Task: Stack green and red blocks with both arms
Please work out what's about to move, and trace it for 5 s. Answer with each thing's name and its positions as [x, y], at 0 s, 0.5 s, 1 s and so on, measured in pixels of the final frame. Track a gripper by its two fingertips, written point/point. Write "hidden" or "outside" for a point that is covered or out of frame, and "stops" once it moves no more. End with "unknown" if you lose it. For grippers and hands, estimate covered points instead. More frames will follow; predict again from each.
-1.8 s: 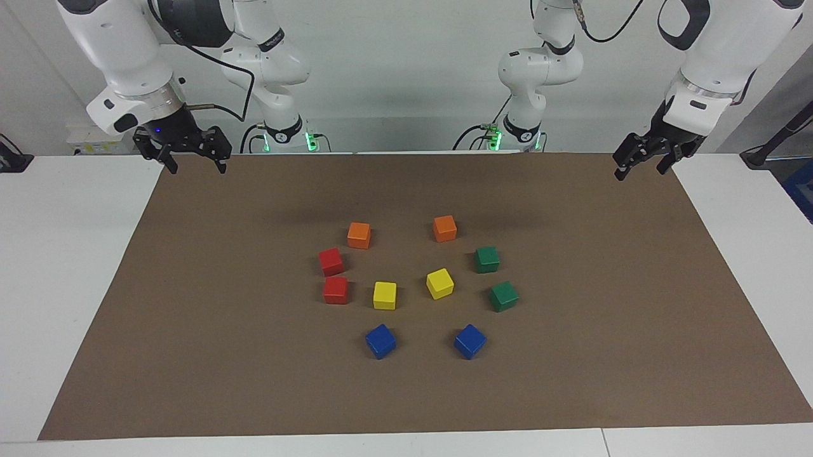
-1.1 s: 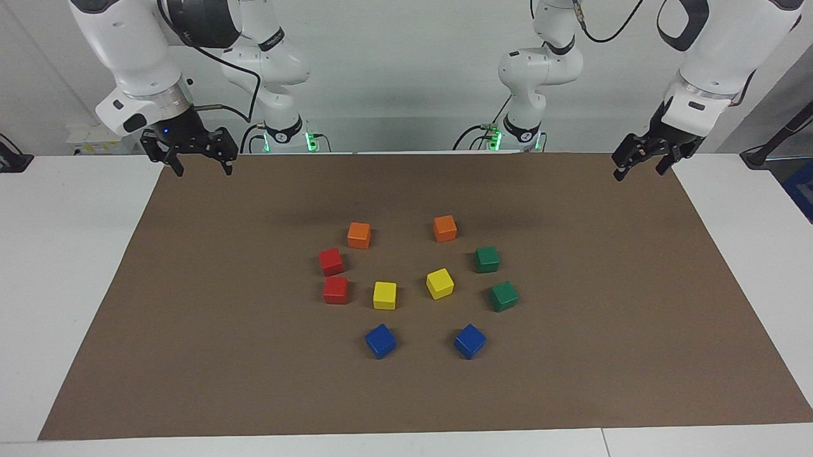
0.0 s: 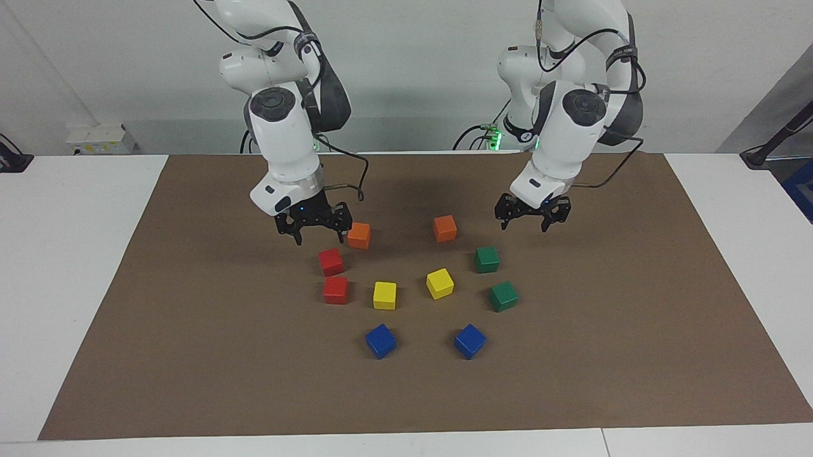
red block: [332, 261] [332, 261] [332, 261] [331, 262] [330, 262] [308, 263] [225, 272] [205, 281] [203, 288] stops
green block: [486, 259] [486, 259] [486, 259] [485, 259] [510, 258] [580, 253] [641, 244] [639, 249] [634, 253] stops
robot's left gripper: [497, 236]/[533, 238] [480, 249]/[514, 249] [467, 260]/[499, 259] [471, 262]/[496, 261] [484, 265]/[503, 265] [574, 255]/[594, 253] [630, 245]/[649, 244] [624, 254]/[641, 253] [623, 256]/[641, 255] [619, 253]/[650, 252] [617, 253]/[653, 251]
robot's right gripper: [307, 248]/[346, 246] [314, 263]/[351, 260] [313, 261]/[348, 259] [310, 260]/[344, 258] [312, 260]/[346, 257] [313, 261]/[333, 260] [216, 269]/[240, 265] [197, 281]/[220, 278] [194, 286]/[216, 284] [191, 285]/[218, 284] [197, 266]/[237, 269]

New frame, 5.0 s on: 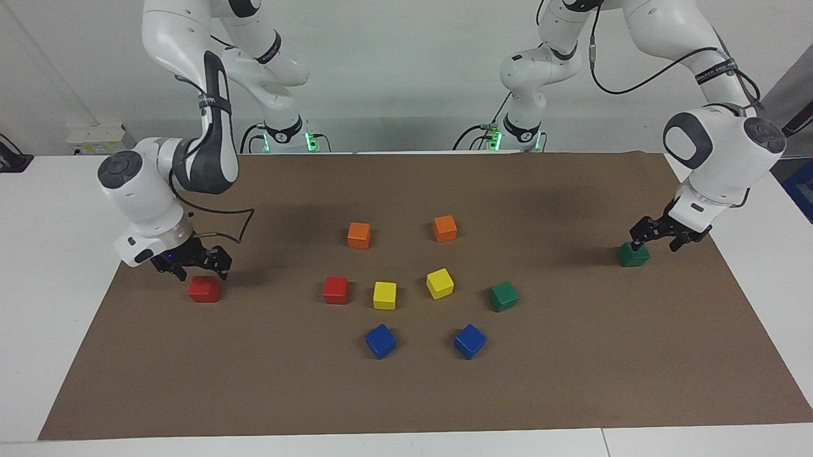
red block: [335, 289] [335, 289] [335, 289] [335, 290] [335, 291] [334, 291] [332, 292] [330, 291] [323, 289] [286, 294] [232, 289]
green block: [503, 296] [503, 296] [503, 296] [503, 297] [502, 297] [503, 298] [532, 292] [624, 261] [660, 247] [653, 245] [646, 246]
robot's left gripper: [617, 253]/[653, 251] [534, 274]/[566, 262] [499, 302]/[526, 286] [498, 310]/[526, 295] [490, 306]/[513, 295] [500, 304]/[517, 296] [609, 257]/[630, 254] [652, 247]/[673, 248] [644, 248]/[664, 248] [636, 248]/[654, 248] [629, 249]/[647, 248]
robot's right gripper: [197, 266]/[237, 269] [307, 270]/[342, 276] [328, 293]/[361, 298] [324, 294]/[356, 299] [323, 292]/[357, 297] [321, 289]/[356, 294] [318, 286]/[352, 291] [305, 289]/[340, 294] [312, 292]/[332, 295] [241, 298]/[265, 298] [188, 290]/[212, 289]

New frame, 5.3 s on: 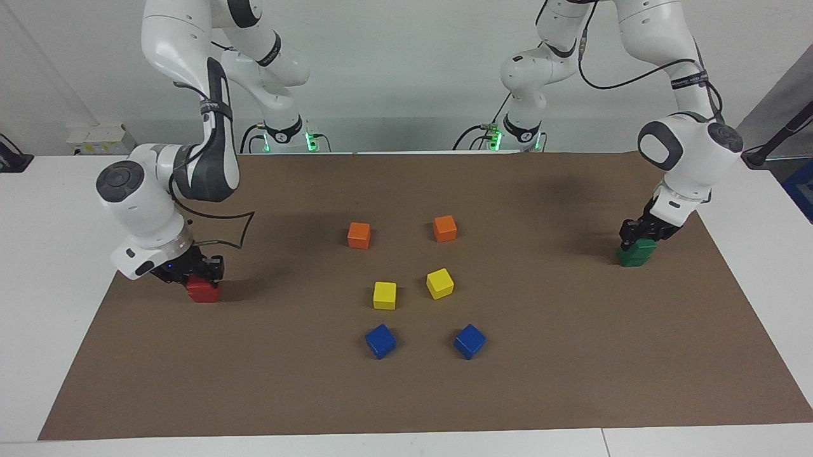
robot's left gripper: [627, 249]/[644, 248] [628, 249]/[646, 248] [633, 249]/[651, 248] [632, 250]/[651, 249] [629, 249]/[656, 247] [634, 247]/[667, 245] [651, 235]/[686, 233] [650, 210]/[687, 208] [646, 184]/[685, 181] [639, 177]/[678, 174] [628, 175]/[668, 174]
robot's right gripper: [191, 287]/[215, 286] [176, 282]/[199, 280] [180, 286]/[203, 284] [181, 284]/[204, 282] [182, 284]/[205, 282] [176, 282]/[213, 281] [171, 276]/[212, 274] [161, 237]/[208, 234] [173, 189]/[220, 184] [172, 173]/[220, 168] [172, 172]/[219, 168]

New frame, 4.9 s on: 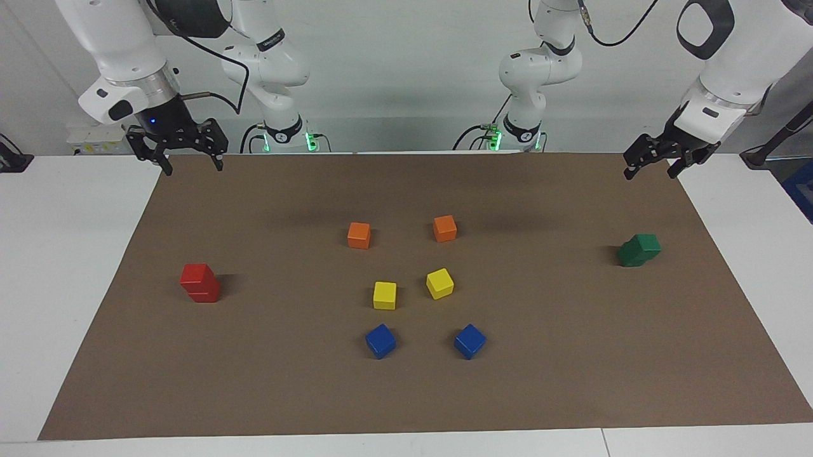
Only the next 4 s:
robot's right gripper: [172, 172]/[219, 168] [173, 175]/[220, 171] [179, 174]/[225, 170] [201, 170]/[247, 164] [228, 164]/[274, 158] [200, 169]/[246, 168] stops

